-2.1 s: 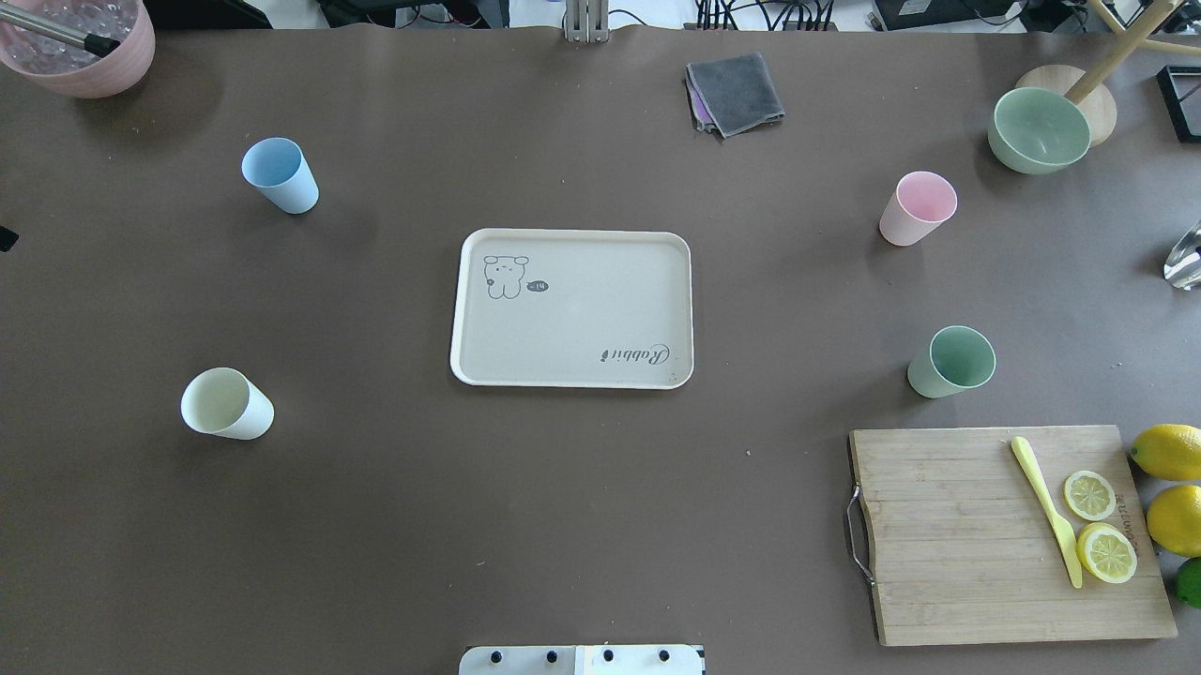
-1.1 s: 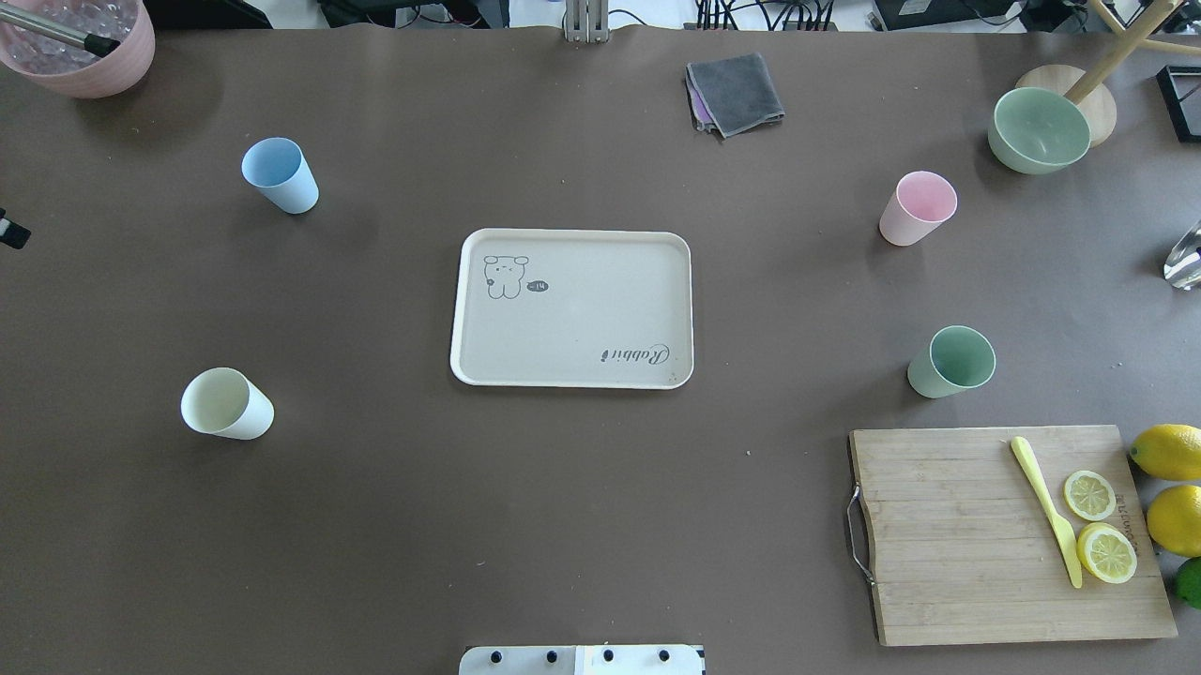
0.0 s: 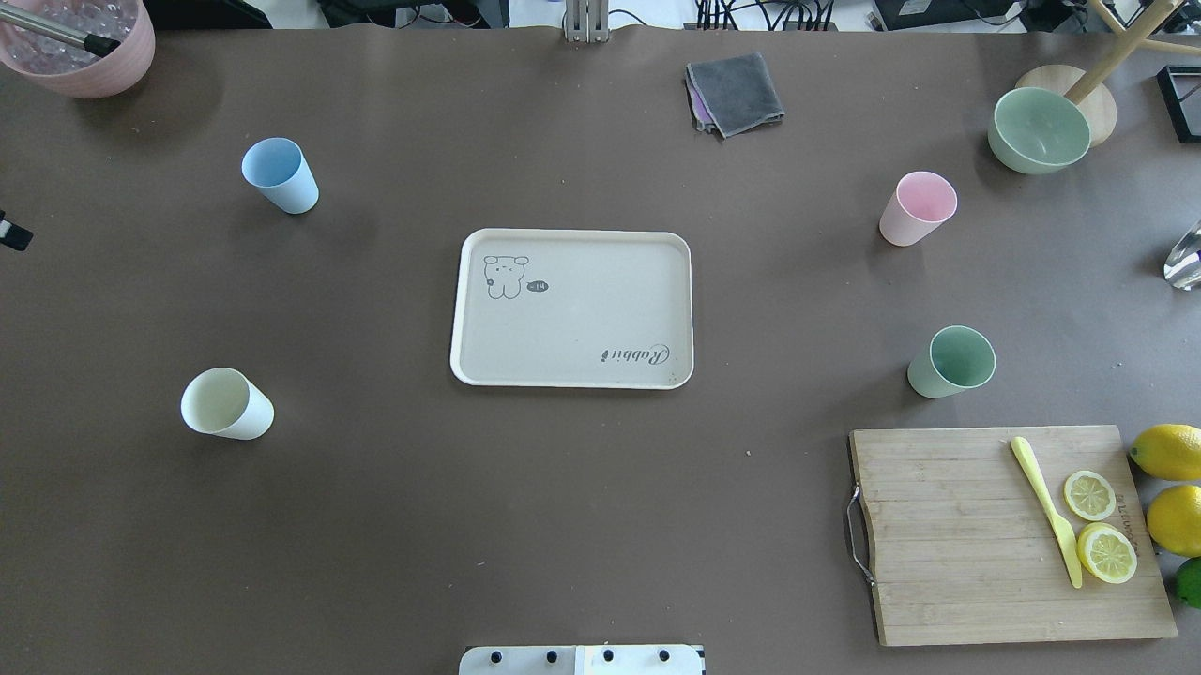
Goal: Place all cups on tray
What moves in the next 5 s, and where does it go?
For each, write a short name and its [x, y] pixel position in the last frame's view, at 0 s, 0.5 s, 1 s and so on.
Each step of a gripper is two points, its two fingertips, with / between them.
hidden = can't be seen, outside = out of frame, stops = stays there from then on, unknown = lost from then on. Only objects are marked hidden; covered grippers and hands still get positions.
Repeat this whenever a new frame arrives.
green cup: [953, 362] [953, 362] [953, 362] [953, 362] [946, 357] [927, 346] [908, 334] [864, 311] [747, 284] [714, 290] [679, 316]
cream cup: [227, 403] [227, 403] [227, 403] [227, 403] [227, 403] [227, 403] [227, 403] [227, 403] [227, 403] [227, 403] [288, 375]
robot's left gripper: outside/[28, 244] outside/[23, 239] outside/[26, 233] outside/[31, 231] outside/[33, 232] outside/[55, 231] [93, 254]/[163, 257] [149, 326]/[217, 336] [164, 379]/[224, 394] [200, 394]/[227, 401] [297, 355]/[299, 355]
robot's right gripper: outside [1190, 262]/outside [1107, 272]/[1163, 256] [1004, 310]/[1063, 302] [977, 342]/[1030, 332] [969, 359]/[1010, 350] [959, 351]/[961, 351] [861, 298]/[863, 298] [774, 285]/[777, 285] [729, 295]/[732, 296] [697, 328]/[700, 328]

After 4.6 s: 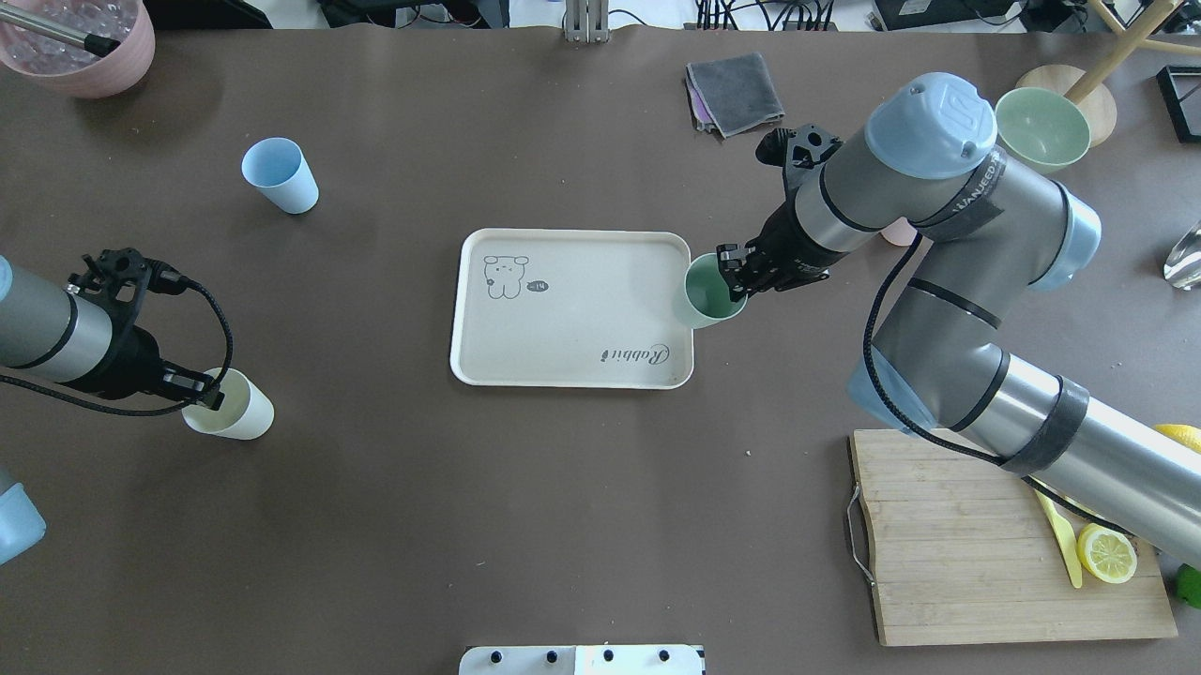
green cup: [709, 291] [677, 318] [666, 336] stops
cream cup: [227, 403] [308, 367] [448, 313] [473, 317] [498, 321] [509, 323] stops
pink cup: [918, 208] [918, 208] [918, 208] [918, 208] [918, 208] [918, 208] [918, 208] [918, 208] [869, 196] [782, 209] [686, 235]
robot's left gripper: [212, 392]/[230, 397] [314, 346]/[316, 346] [426, 316]/[428, 316] [483, 318]/[485, 318] [455, 298]/[496, 300] [354, 232]/[421, 242] [258, 190]/[324, 207] [179, 167]/[245, 187] [178, 161]/[243, 178] [203, 152]/[257, 163] [225, 162]/[269, 170]
robot's right gripper: [723, 299]/[726, 299] [696, 332]/[698, 332] [681, 322]/[725, 324] [759, 245]/[824, 251] [893, 215]/[956, 219] [947, 197]/[1007, 200] [946, 205]/[1004, 209] [920, 216]/[970, 221] [906, 207]/[909, 207] [790, 205]/[792, 205] [711, 244]/[714, 245]

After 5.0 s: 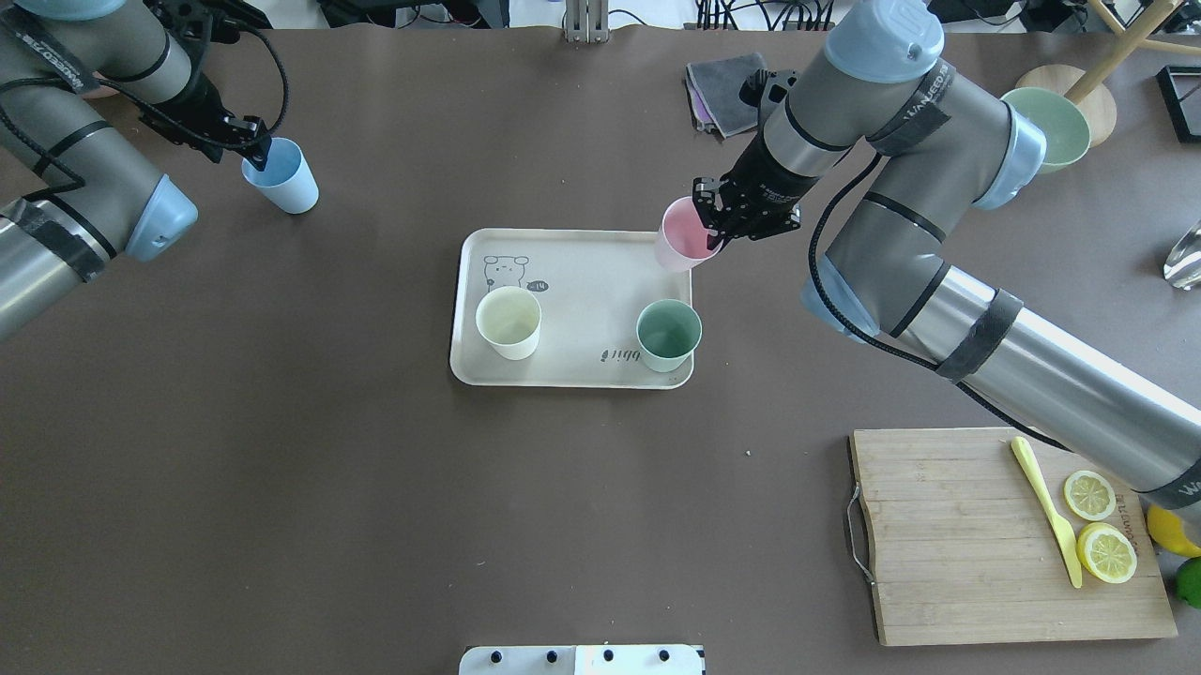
pink cup: [687, 234] [663, 253] stops
blue cup: [280, 174] [318, 168] [411, 194] [508, 243] [515, 248] stops
robot's left gripper: [224, 161]/[268, 169] [284, 171]/[288, 172] [415, 193]/[417, 193] [485, 244]/[487, 244] [450, 235]/[493, 235] [283, 205]/[346, 210] [79, 207]/[141, 221] outside outside outside outside
robot's right gripper: [712, 243]/[715, 244] [687, 263]/[690, 263] [673, 257]/[693, 261] [665, 221]/[730, 234] [708, 197]/[774, 210] [864, 170]/[927, 178] [1025, 189]/[1085, 191] [1119, 225]/[1180, 223] [1155, 235]/outside [1181, 232]/outside [1181, 234]/outside

